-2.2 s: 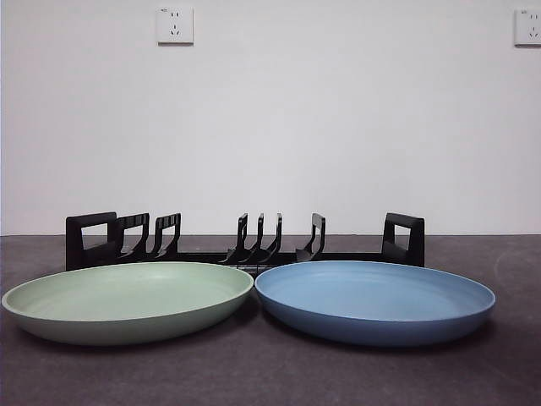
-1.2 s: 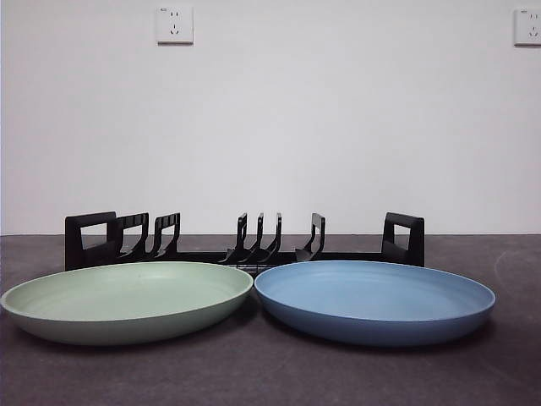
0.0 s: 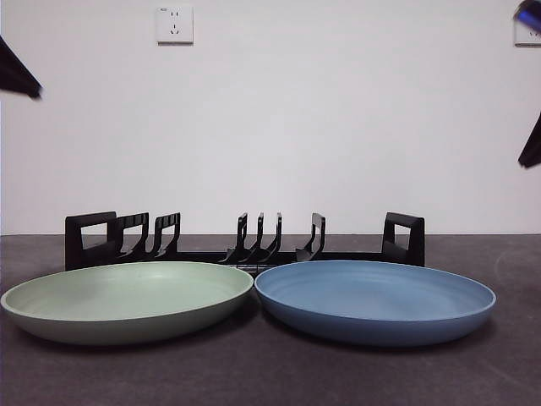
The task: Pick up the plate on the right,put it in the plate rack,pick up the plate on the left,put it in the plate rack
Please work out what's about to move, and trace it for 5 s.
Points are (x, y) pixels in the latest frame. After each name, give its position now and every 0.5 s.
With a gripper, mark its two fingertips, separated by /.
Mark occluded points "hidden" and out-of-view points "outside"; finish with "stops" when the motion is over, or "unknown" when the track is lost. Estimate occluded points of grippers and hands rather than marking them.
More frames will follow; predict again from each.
blue plate: (374, 303) (374, 303) (374, 303) (379, 290) (337, 160) (310, 134) (277, 127) (204, 95) (167, 103) (152, 164) (149, 188)
left gripper: (40, 93)/(37, 91) (113, 84)/(95, 106) (161, 55)/(118, 80) (187, 53)/(154, 74) (206, 104)/(215, 62) (230, 188)/(234, 127) (238, 155)/(235, 133) (216, 83)/(206, 72) (175, 61)/(160, 56) (164, 127)/(150, 122) (165, 136)/(146, 139)
right gripper: (521, 162)/(527, 166) (486, 197)/(526, 218) (451, 292)/(497, 303) (466, 278)/(485, 278) (436, 147)/(454, 153) (417, 127)/(437, 139) (418, 79)/(446, 100) (416, 4)/(461, 33) (423, 11)/(469, 37) (421, 18)/(467, 44) (407, 24)/(451, 53)

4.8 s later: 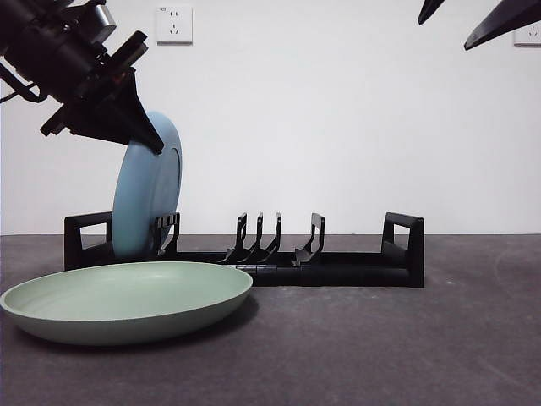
green plate: (128, 303) (128, 303) (128, 303) (128, 303) (124, 303) (138, 308) (205, 188) (252, 101) (282, 91) (314, 70) (315, 76)
left gripper: (161, 151)/(147, 144) (172, 112)/(145, 130) outside outside outside outside (156, 8)/(162, 0) (221, 98)/(228, 44) (259, 110)/(263, 66) (332, 55)/(322, 39) (332, 13)/(318, 9)
right gripper: (420, 23)/(466, 48) (383, 29)/(424, 65) (289, 169)/(331, 199) (240, 265)/(275, 286) (234, 286)/(248, 293) (259, 290)/(268, 292) (318, 184)/(328, 189) (376, 104)/(391, 116) (405, 75)/(418, 96) (418, 0)/(453, 6) outside

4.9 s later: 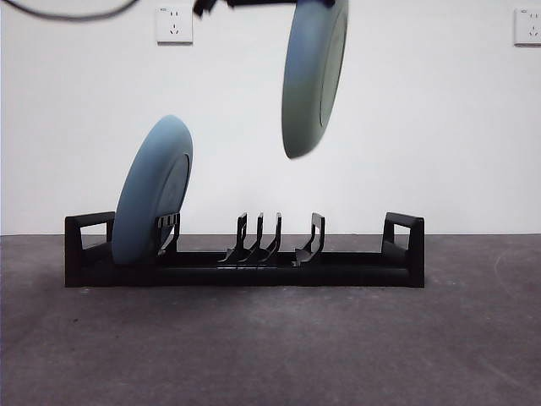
green plate: (314, 69) (316, 123) (308, 139) (306, 171) (305, 188) (310, 195) stops
left gripper: (331, 4)/(318, 0) (335, 77)/(323, 75) (327, 96)/(316, 93) (327, 127)/(316, 124) (329, 147)/(317, 143) (344, 154)/(318, 164) (276, 47)/(247, 50) (147, 4)/(124, 0) (34, 4)/(22, 0) (13, 18)/(2, 12) (19, 55)/(0, 44)

